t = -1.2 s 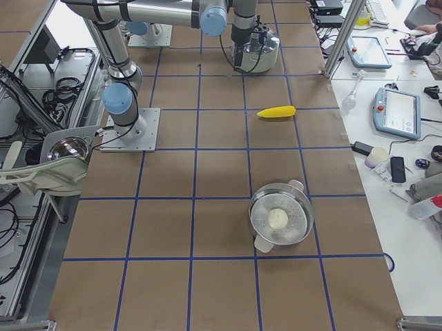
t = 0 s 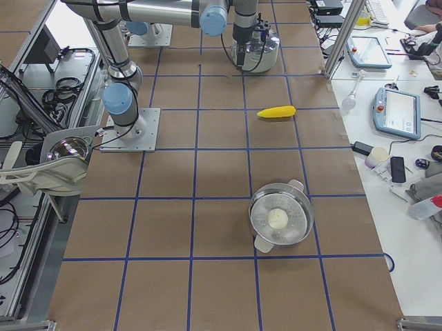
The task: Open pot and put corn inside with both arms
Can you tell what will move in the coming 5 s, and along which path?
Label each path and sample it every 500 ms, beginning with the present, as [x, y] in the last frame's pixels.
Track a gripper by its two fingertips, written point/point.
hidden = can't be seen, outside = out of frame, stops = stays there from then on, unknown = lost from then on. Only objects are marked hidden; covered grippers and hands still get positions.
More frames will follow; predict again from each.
glass pot lid: [256, 38] [256, 38] [256, 38] [256, 38] [256, 38] [256, 38] [256, 38] [257, 36] [260, 27] [263, 18] [263, 10]
right gripper: [240, 67]/[240, 60] [240, 67]/[240, 60] [240, 67]/[241, 60] [241, 67]/[242, 60] [244, 68]/[244, 61] [256, 81]/[256, 74] [269, 96]/[268, 88] [280, 108]/[278, 101] [281, 111]/[279, 105] [281, 115]/[280, 109] [282, 116]/[281, 111]
left gripper: outside outside outside outside outside outside outside [260, 31]/[259, 27] [263, 22]/[262, 18] [265, 14]/[264, 10] [267, 6]/[267, 3]

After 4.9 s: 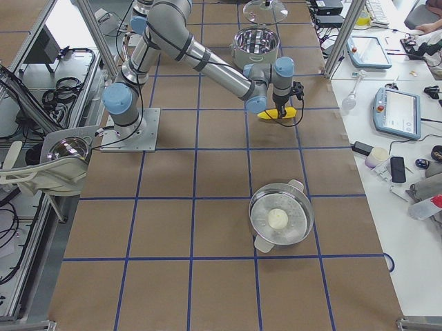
yellow corn cob: [278, 113] [281, 107] [274, 80] [266, 51] [261, 36] [259, 40] [257, 44] [256, 47] stops
glass pot lid: [265, 11] [255, 7] [249, 12] [243, 19] [240, 22] [240, 22] [240, 22] [240, 22] [242, 24] [248, 28] [255, 33]
right gripper: [282, 117]/[280, 112] [285, 112]/[284, 106] [277, 84]/[277, 79] [269, 55]/[268, 50] [264, 38]/[263, 33] [263, 37]/[261, 32] [263, 39]/[262, 33] [266, 50]/[266, 44] [266, 58]/[267, 52] [261, 62]/[262, 55] [257, 65]/[257, 58]

